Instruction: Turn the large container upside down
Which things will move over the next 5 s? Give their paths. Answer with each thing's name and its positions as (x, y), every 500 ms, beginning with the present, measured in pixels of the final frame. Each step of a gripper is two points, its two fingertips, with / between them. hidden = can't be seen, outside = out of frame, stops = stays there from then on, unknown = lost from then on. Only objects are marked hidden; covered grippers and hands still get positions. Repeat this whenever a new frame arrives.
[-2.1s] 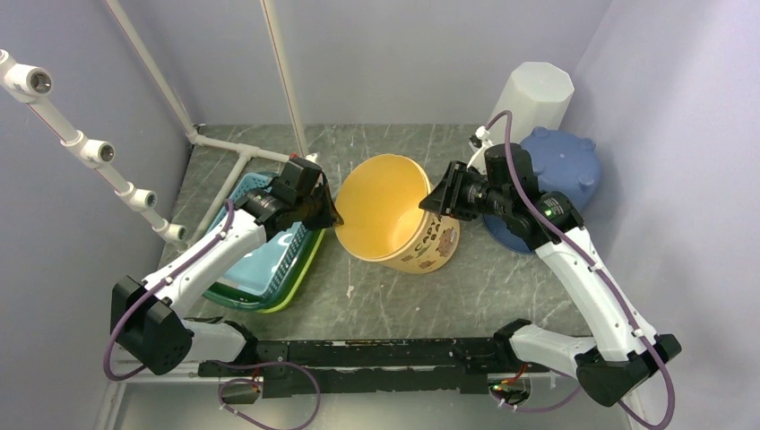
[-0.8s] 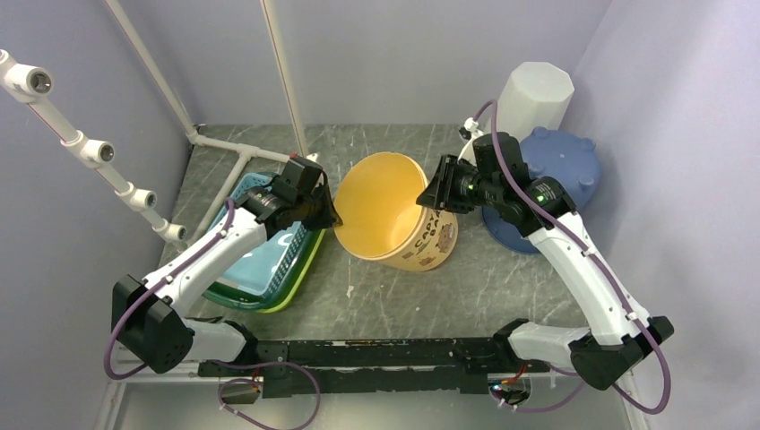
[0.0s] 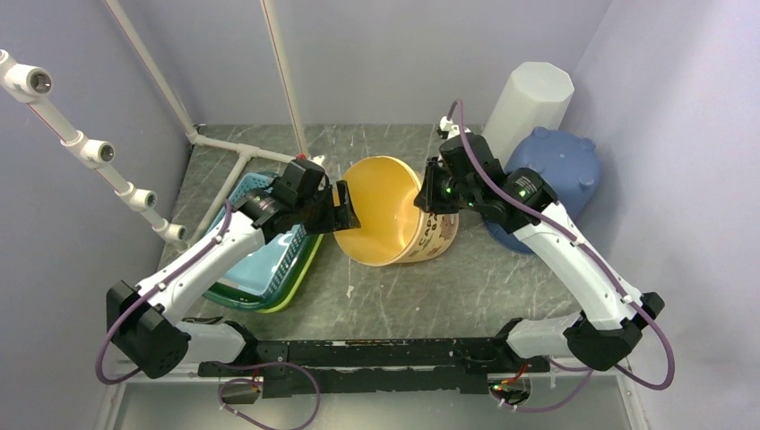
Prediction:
yellow capybara bucket: (395, 211) (418, 224) (418, 228) (418, 230) (416, 230) (415, 231) stops
robot's left gripper: (332, 229)/(359, 224) (317, 216)/(350, 211) (325, 214)/(355, 203) (355, 222)/(376, 204) (365, 224)/(382, 208) (366, 221)/(380, 210) (367, 220)/(380, 209) (367, 220)/(380, 209) (357, 224)/(377, 210) (319, 220)/(347, 203) (295, 220)/(323, 201)
robot's right gripper: (420, 200)/(426, 200) (425, 213)/(431, 211) (411, 245)/(416, 241) (406, 251)/(411, 247) (403, 252)/(408, 248) (392, 252)/(402, 245) (384, 243)/(400, 235) (381, 238)/(393, 231) (383, 236)/(391, 232) (381, 236)/(388, 231) (372, 247)/(379, 242)

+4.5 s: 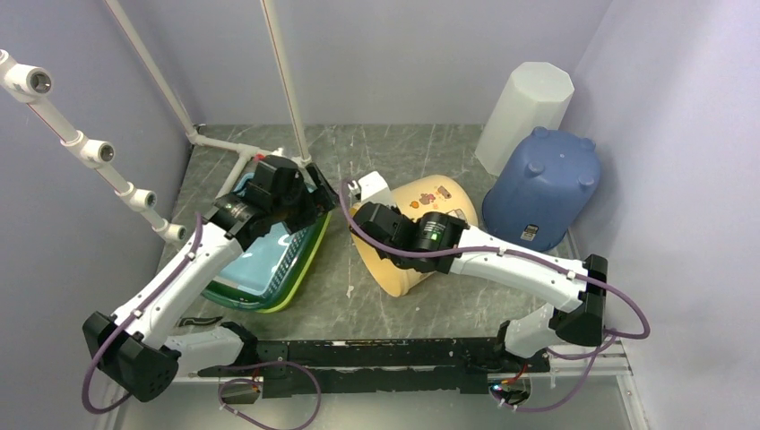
yellow capybara bucket: (414, 232) (409, 228) (403, 225) (399, 226) (417, 244) (452, 276) (476, 261) (481, 259) (484, 258) (479, 259) (471, 251)
robot's left gripper: (315, 219)/(343, 202) (295, 220)/(323, 201) (293, 219)/(320, 199) (292, 218)/(319, 199) (294, 220)/(321, 200) (309, 218)/(334, 200) (314, 217)/(340, 201) (316, 218)/(341, 202) stops
robot's right gripper: (381, 236)/(388, 232) (372, 248)/(378, 243) (364, 258)/(371, 252) (354, 270)/(358, 265) (360, 284)/(361, 282) (364, 287)/(365, 285) (424, 210)/(452, 207) (463, 200)/(496, 207) (453, 198)/(485, 205) (453, 190)/(478, 198) (440, 191)/(456, 195)

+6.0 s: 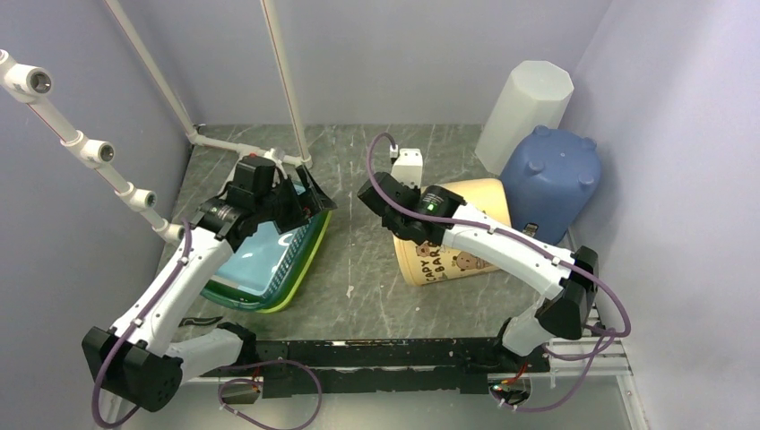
yellow capybara bucket: (454, 230) (450, 227) (451, 226) (448, 227) (445, 228) (442, 229) (441, 230) (441, 230) (453, 238) (474, 249) (475, 249)
robot's left gripper: (308, 220)/(335, 205) (297, 221)/(324, 205) (293, 222)/(321, 205) (293, 221)/(321, 205) (293, 222)/(320, 205) stops
robot's right gripper: (395, 212)/(403, 212) (390, 215)/(392, 215) (390, 234)/(391, 234) (389, 244)/(390, 244) (386, 252)/(388, 252) (370, 225)/(394, 219) (406, 190)/(448, 187) (396, 185)/(435, 174) (405, 202)/(442, 190) (440, 227)/(481, 219) (397, 203)/(439, 198)

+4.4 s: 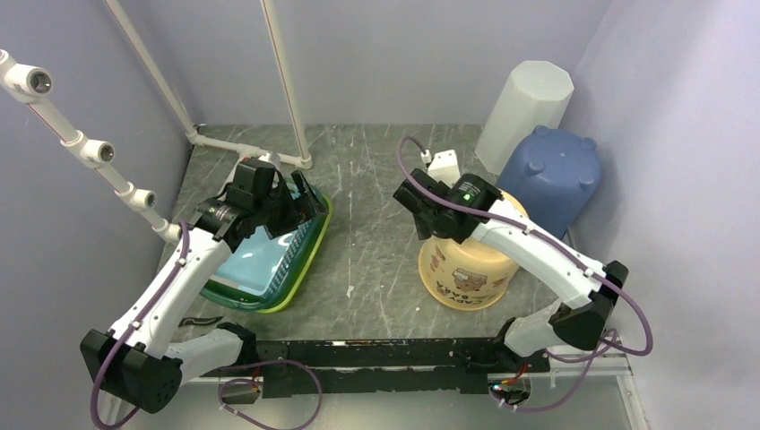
yellow capybara bucket: (471, 248) (475, 249) (490, 255) (516, 264) (534, 271) (541, 273) (551, 274) (558, 274) stops
light blue perforated basket: (260, 240) (260, 240) (260, 240) (260, 240) (260, 240) (260, 240) (260, 240) (260, 240) (261, 239) (261, 238) (290, 238)
dark green tub: (261, 246) (261, 246) (261, 246) (261, 246) (261, 246) (261, 246) (261, 246) (261, 246) (262, 245) (262, 245) (292, 245)
lime green tub: (265, 249) (265, 249) (265, 249) (265, 249) (265, 249) (265, 249) (265, 249) (265, 249) (265, 249) (265, 249) (284, 247)
robot's left gripper: (298, 226)/(326, 211) (296, 226)/(325, 211) (277, 225)/(306, 207) (280, 226)/(310, 209) (281, 226)/(310, 209) (273, 240)/(305, 225) (276, 252)/(309, 241) (288, 255)/(319, 246) (278, 243)/(312, 234) (282, 256)/(314, 249) (327, 248)/(351, 232)
robot's right gripper: (436, 225)/(477, 218) (406, 204)/(448, 199) (394, 205)/(432, 207) (432, 238)/(470, 248) (452, 239)/(490, 249) (438, 263)/(474, 269) (468, 261)/(503, 275) (430, 243)/(465, 251) (403, 244)/(432, 249) (382, 264)/(411, 264) (372, 262)/(402, 267)

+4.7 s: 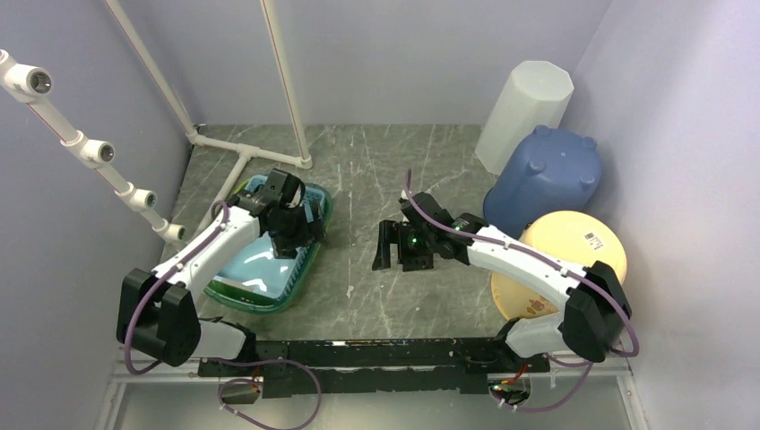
light blue perforated basket: (268, 239) (306, 237) (312, 236) (312, 236) (313, 235) (313, 235) (317, 230) (320, 229) (323, 229) (325, 226) (327, 223)
dark green tub: (268, 246) (309, 244) (315, 244) (315, 244) (315, 244) (317, 245) (319, 244) (320, 244) (323, 244) stops
lime green tub: (264, 247) (299, 247) (304, 247) (304, 247) (305, 247) (306, 248) (307, 248) (309, 248) (311, 248) stops
robot's left gripper: (300, 257)/(330, 246) (350, 242)/(372, 224) (328, 216)/(355, 202) (269, 248)/(302, 233) (259, 258)/(291, 242) (260, 259)/(291, 244) (262, 258)/(292, 244) (278, 249)/(294, 242) (283, 249)/(284, 248) (288, 249)/(288, 249) (295, 245)/(295, 245)
robot's right gripper: (374, 266)/(403, 268) (382, 256)/(412, 263) (387, 249)/(416, 259) (351, 255)/(372, 256) (351, 251)/(363, 250) (357, 248)/(358, 248) (363, 242)/(364, 242) (364, 243)/(364, 243) (366, 242)/(368, 242) (360, 228)/(378, 229) (357, 249)/(379, 250)

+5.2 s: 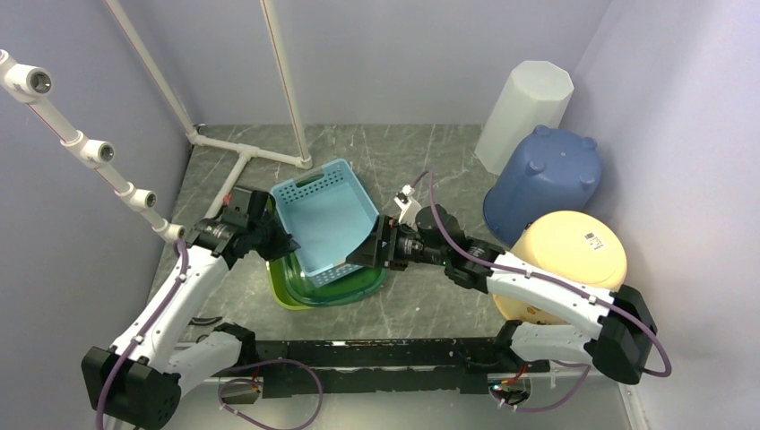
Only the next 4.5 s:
light blue perforated basket: (328, 222) (326, 221) (330, 217) (333, 214) (334, 211) stops
robot's left gripper: (297, 246)/(297, 246) (298, 248)/(298, 248) (304, 248)/(304, 247) (308, 247)/(308, 247) (309, 244)/(311, 242) (308, 246)/(318, 238) (310, 251)/(322, 242) (309, 255)/(322, 245) (315, 250)/(318, 248) (317, 247)/(319, 245)
robot's right gripper: (347, 257)/(366, 260) (338, 251)/(351, 257) (344, 241)/(351, 247) (344, 237)/(349, 240) (345, 233)/(348, 235) (346, 231)/(350, 232) (347, 232)/(351, 233) (347, 230)/(351, 232) stops

